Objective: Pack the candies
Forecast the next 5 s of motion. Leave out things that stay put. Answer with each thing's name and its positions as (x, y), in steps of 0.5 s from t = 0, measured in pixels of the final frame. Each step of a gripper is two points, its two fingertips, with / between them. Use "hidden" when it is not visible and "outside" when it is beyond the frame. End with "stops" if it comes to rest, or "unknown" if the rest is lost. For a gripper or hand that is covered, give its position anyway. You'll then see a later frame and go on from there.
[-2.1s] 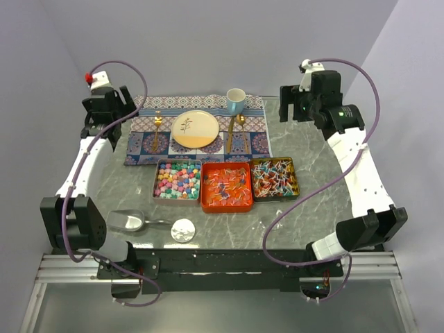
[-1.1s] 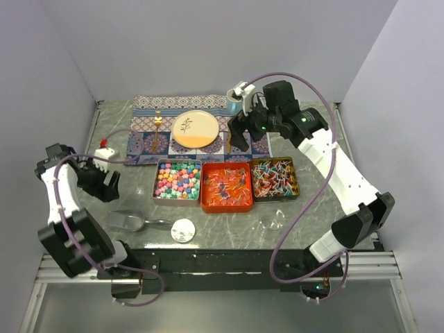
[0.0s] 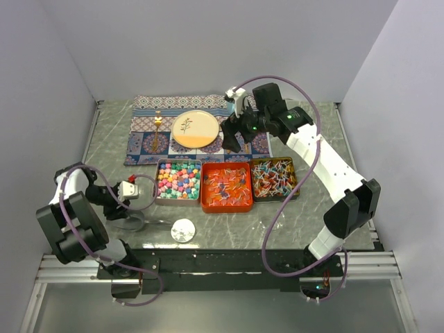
metal scoop: (132, 221) (132, 222) (137, 210) (147, 175) (155, 163) (158, 160) (159, 158) (159, 158) (160, 159) (165, 164) (178, 161)
robot's left gripper: (129, 204)/(130, 216) (133, 211)/(133, 216) (129, 198)/(129, 198) (147, 163)/(147, 163) (153, 155)/(153, 155) (156, 150)/(156, 150) (157, 150)/(157, 150) (157, 151)/(157, 151) (158, 150)/(158, 150) (159, 148)/(159, 148) (142, 111)/(156, 126)
robot's right gripper: (222, 146)/(237, 130) (223, 146)/(237, 130) (217, 153)/(223, 131) (189, 153)/(189, 129) (181, 156)/(181, 136) (181, 160)/(180, 143) (179, 158)/(178, 142) (178, 158)/(177, 145) (177, 155)/(177, 145) (178, 152)/(178, 147) (189, 160)/(190, 156)

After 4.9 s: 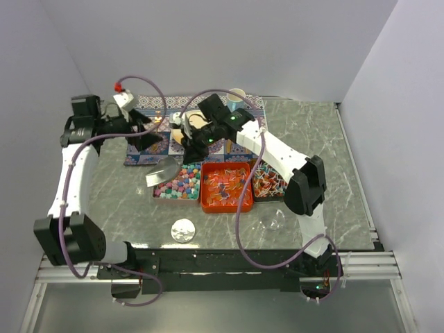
metal scoop: (169, 168) (226, 147) (295, 159) (308, 161) (303, 164) (296, 169) (287, 173) (281, 177) (277, 178) (274, 178) (271, 178)
robot's left gripper: (151, 121)/(162, 137) (142, 111)/(157, 119) (213, 147)/(218, 151) (240, 176)/(240, 176) (242, 177)/(242, 177) (242, 178)/(242, 178) (242, 179)/(242, 179) (242, 179)/(242, 179) (240, 178)/(240, 178) stops
robot's right gripper: (183, 162)/(184, 158) (248, 137)/(250, 132) (309, 162)/(311, 157) (319, 160)/(320, 155) (314, 160)/(315, 155) (309, 169)/(309, 165) (305, 173)/(305, 169) (296, 185)/(297, 181) (292, 187)/(294, 183) (286, 188)/(288, 184) (279, 193)/(281, 189)

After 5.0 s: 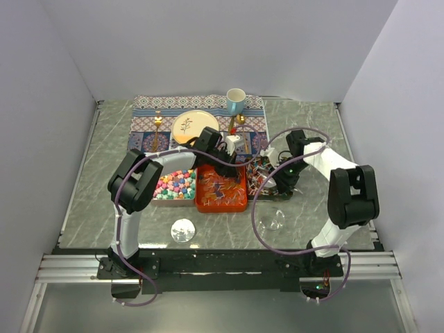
metal scoop: (271, 178) (269, 177) (267, 177) (277, 187) (289, 200) (296, 205) (296, 201) (295, 203) (294, 204) (289, 196) (281, 184)
robot's left gripper: (238, 177)/(238, 177) (236, 175)/(236, 175) (233, 170)/(233, 170) (221, 146)/(233, 155) (218, 141)/(231, 151) (215, 143)/(229, 153) (213, 144)/(228, 154) (212, 144)/(227, 154) (213, 144)/(227, 154) (213, 144)/(227, 154) (200, 139)/(216, 147)
robot's right gripper: (279, 193)/(281, 189) (281, 193)/(282, 190) (279, 191)/(282, 188) (301, 173)/(303, 170) (313, 209)/(314, 204) (325, 208)/(324, 203) (324, 200)/(323, 195) (319, 200)/(318, 195) (321, 198)/(319, 194) (315, 194)/(313, 190) (310, 170)/(308, 165)

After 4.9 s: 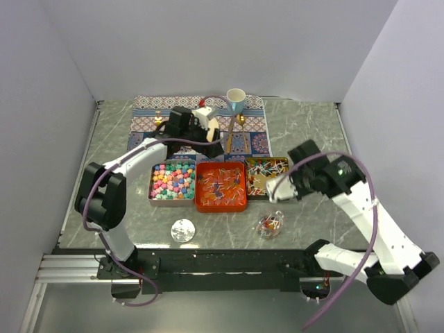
metal scoop: (285, 187) (250, 160) (238, 168) (235, 172) (231, 169) (227, 171) (224, 176) (228, 172) (226, 173) (221, 177) (221, 181)
robot's left gripper: (207, 142)/(223, 151) (182, 163)/(182, 163) (189, 180)/(189, 180) (192, 182)/(192, 182) (194, 182)/(194, 182) stops
robot's right gripper: (312, 178)/(310, 173) (273, 155)/(272, 150) (257, 154)/(255, 150) (261, 153)/(259, 149) (257, 150)/(254, 147) (252, 153)/(249, 150) (244, 160)/(241, 157) (254, 158)/(252, 155) (252, 159)/(250, 156) (241, 168)/(240, 165) (243, 173)/(241, 170)

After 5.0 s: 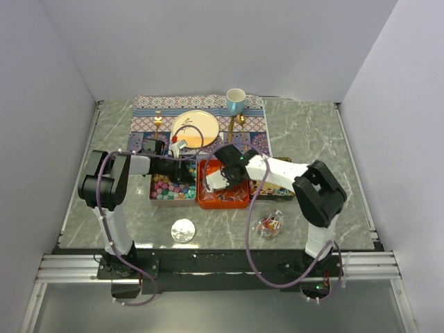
metal scoop: (221, 182) (219, 183) (217, 186) (217, 185) (217, 180) (218, 177) (219, 180) (221, 178) (232, 163) (257, 159) (288, 200)
robot's left gripper: (196, 182)/(196, 182) (196, 180)/(196, 180) (196, 179)/(196, 179) (196, 176)/(196, 176) (195, 170)/(195, 170) (194, 166)/(194, 166) (194, 163)/(194, 163) (194, 164)/(194, 164) (193, 161)/(193, 161) (187, 145)/(194, 146) (185, 139)/(193, 140)
robot's right gripper: (243, 173)/(241, 170) (236, 167)/(233, 165) (231, 172)/(228, 170) (232, 176)/(230, 173) (234, 178)/(232, 174) (235, 177)/(234, 173) (236, 179)/(235, 175) (236, 183)/(235, 180) (246, 169)/(245, 165) (289, 157)/(290, 153) (311, 202)/(311, 198)

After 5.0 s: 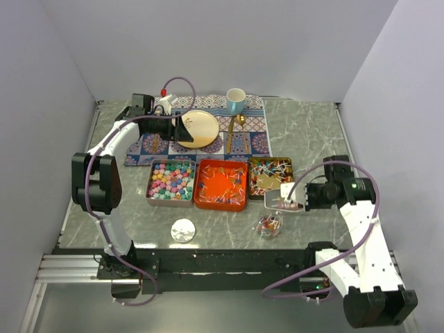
metal scoop: (287, 200) (291, 202) (290, 199) (293, 200) (254, 146) (185, 150) (182, 164) (180, 167) (179, 168) (177, 168) (176, 169)
robot's left gripper: (185, 139)/(193, 140) (185, 142)/(193, 142) (185, 141)/(193, 141) (185, 140)/(193, 140) (135, 130)/(141, 128) (139, 168)/(139, 168) (142, 171)/(142, 171) (142, 168)/(142, 168) (142, 176)/(142, 176) (149, 200)/(148, 181) (144, 213)/(140, 192)
robot's right gripper: (310, 201)/(310, 196) (320, 202)/(319, 197) (319, 191)/(317, 187) (323, 189)/(320, 184) (284, 142)/(283, 137) (206, 139)/(204, 135) (211, 145)/(207, 142) (203, 141)/(200, 139) (201, 147)/(197, 145) stops

